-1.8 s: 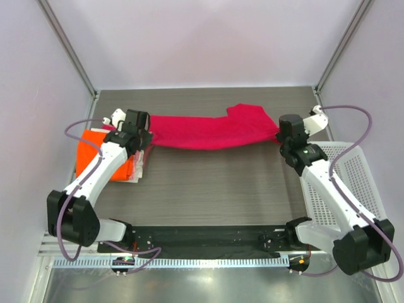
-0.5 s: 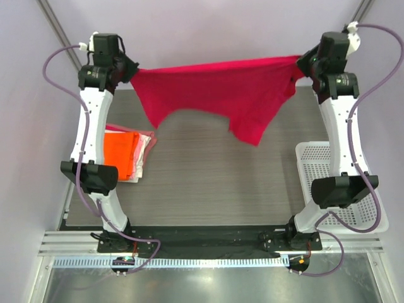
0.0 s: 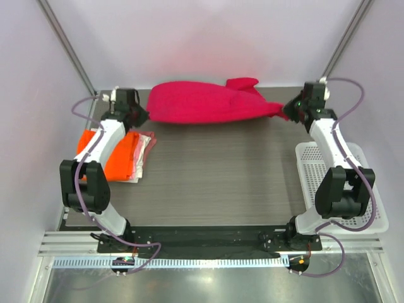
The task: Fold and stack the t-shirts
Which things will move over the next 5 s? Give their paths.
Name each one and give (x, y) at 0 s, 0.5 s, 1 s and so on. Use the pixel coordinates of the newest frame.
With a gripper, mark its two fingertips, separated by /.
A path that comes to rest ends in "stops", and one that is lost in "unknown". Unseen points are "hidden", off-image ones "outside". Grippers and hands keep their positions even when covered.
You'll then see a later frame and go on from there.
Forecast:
crimson t-shirt: (211, 103) (221, 135) (222, 142) (222, 149) stops
stack of folded shirts with an orange one: (114, 155) (114, 155) (114, 155) (114, 155) (114, 155) (114, 155) (114, 155) (114, 155) (114, 155) (111, 155) (101, 157)
robot's left gripper: (148, 117)/(148, 116) (156, 156)/(156, 156) (150, 168)/(151, 167) (140, 166)/(155, 153) (150, 129)/(168, 118) (150, 131)/(165, 121) (138, 130)/(151, 118) (156, 120)/(173, 112) (155, 140)/(174, 134) (146, 150)/(164, 143) (136, 148)/(153, 138)
robot's right gripper: (283, 109)/(283, 109) (278, 156)/(278, 156) (285, 170)/(286, 170) (284, 156)/(293, 164) (277, 111)/(286, 117) (262, 106)/(271, 112) (253, 103)/(263, 108) (252, 106)/(263, 111) stops

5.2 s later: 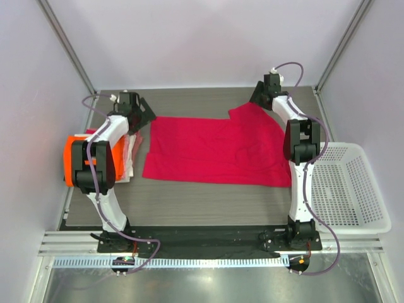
robot's left gripper: (139, 130)/(154, 119) (146, 126)/(159, 114) (147, 125)/(160, 114) (154, 116)/(162, 109) (158, 116)/(158, 116) (150, 120)/(160, 112) (155, 118)/(155, 118) (157, 119)/(157, 119) (155, 118)/(155, 118) (153, 121)/(153, 121) (153, 123)/(153, 123)
robot's right gripper: (251, 102)/(261, 106) (249, 100)/(259, 104) (256, 101)/(256, 101) (259, 102)/(259, 102) (260, 103)/(260, 103) (265, 107)/(265, 107) (264, 106)/(264, 106) (269, 102)/(269, 102) (273, 104)/(273, 104) (278, 112)/(278, 112) (285, 120)/(285, 120)

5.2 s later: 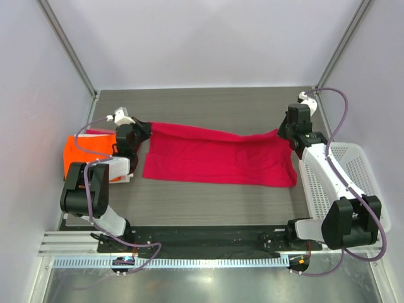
robot's left gripper: (150, 123)/(150, 123) (145, 135)/(146, 135) (138, 139)/(143, 136) (148, 132)/(157, 127) (203, 138)/(211, 135) (223, 148)/(229, 145) (223, 146)/(229, 143) (222, 146)/(229, 143) (221, 145)/(228, 143) stops
robot's right gripper: (283, 130)/(283, 130) (280, 146)/(280, 146) (274, 161)/(282, 165) (258, 152)/(268, 156) (247, 145)/(257, 148) (245, 151)/(246, 151) (234, 166)/(240, 168) (249, 156)/(254, 158) (254, 174)/(257, 175) (262, 168)/(263, 169) (264, 177)/(269, 179)

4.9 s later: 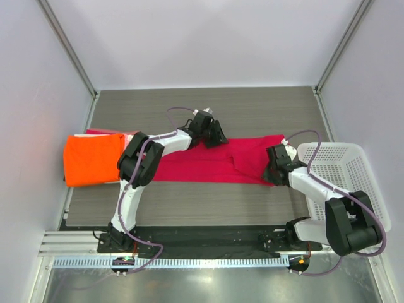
crimson t-shirt: (218, 160) (218, 158) (219, 154) (222, 150) (218, 161) stops
robot's left gripper: (219, 144)/(227, 141) (187, 135)/(204, 131) (157, 155)/(166, 150) (173, 176)/(183, 171) (208, 225)/(224, 223) (190, 199)/(208, 192) (175, 188)/(192, 180) (186, 187)/(197, 182) (190, 215)/(200, 212) (192, 219)/(200, 217) (196, 222)/(197, 221)
robot's right gripper: (264, 177)/(269, 180) (263, 172)/(270, 176) (266, 163)/(272, 167) (263, 136)/(268, 140) (230, 109)/(238, 114) (223, 108)/(234, 113) (237, 123)/(247, 127) (245, 181)/(252, 184) (246, 207)/(253, 209) (242, 221)/(248, 223) (245, 222)/(245, 222)

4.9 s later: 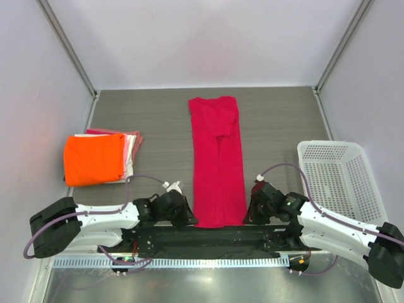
crimson t-shirt: (218, 162) (217, 155) (218, 142) (217, 137) (217, 135) (217, 135) (217, 135) (217, 136) (218, 144) (216, 151) (214, 152)
robot's left gripper: (196, 222)/(197, 221) (196, 201)/(196, 201) (198, 155)/(198, 155) (196, 141)/(197, 141) (182, 153)/(196, 143) (190, 174)/(199, 169) (193, 173)/(200, 169) (199, 170)/(200, 170) (198, 175)/(198, 175) (194, 171)/(195, 171) (188, 152)/(188, 152)
robot's right gripper: (244, 222)/(244, 222) (240, 196)/(240, 196) (246, 151)/(246, 151) (241, 139)/(241, 139) (238, 144)/(250, 148) (242, 170)/(250, 173) (240, 168)/(242, 169) (242, 169)/(242, 169) (249, 172)/(249, 172) (252, 161)/(252, 161) (241, 139)/(241, 139)

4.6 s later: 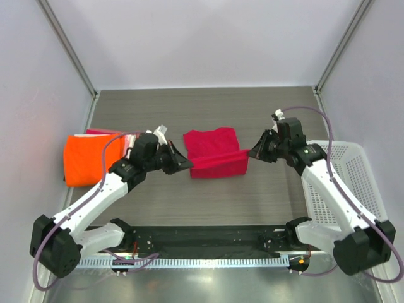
crimson t-shirt: (215, 153) (213, 152) (214, 148) (214, 148) (214, 148) (214, 148) (214, 148) (214, 148) (215, 147) (192, 149) (160, 152)
stack of folded shirts with an orange one: (101, 157) (101, 157) (101, 157) (101, 157) (102, 157) (109, 156) (129, 155) stops
robot's left gripper: (192, 164)/(192, 164) (186, 142)/(187, 142) (177, 142)/(191, 130) (147, 149)/(160, 146) (130, 156)/(141, 156) (146, 158)/(146, 158) (166, 150)/(185, 145) (180, 152)/(197, 145) (193, 140)/(198, 137) (191, 136)/(192, 136) (144, 132)/(144, 131)
robot's right gripper: (250, 154)/(250, 154) (237, 131)/(237, 131) (232, 120)/(248, 126) (237, 146)/(248, 150) (236, 143)/(246, 147) (234, 143)/(247, 149) (233, 141)/(247, 148) (229, 135)/(239, 140) (229, 134)/(233, 136) (226, 139)/(226, 139) (193, 137)/(193, 137)

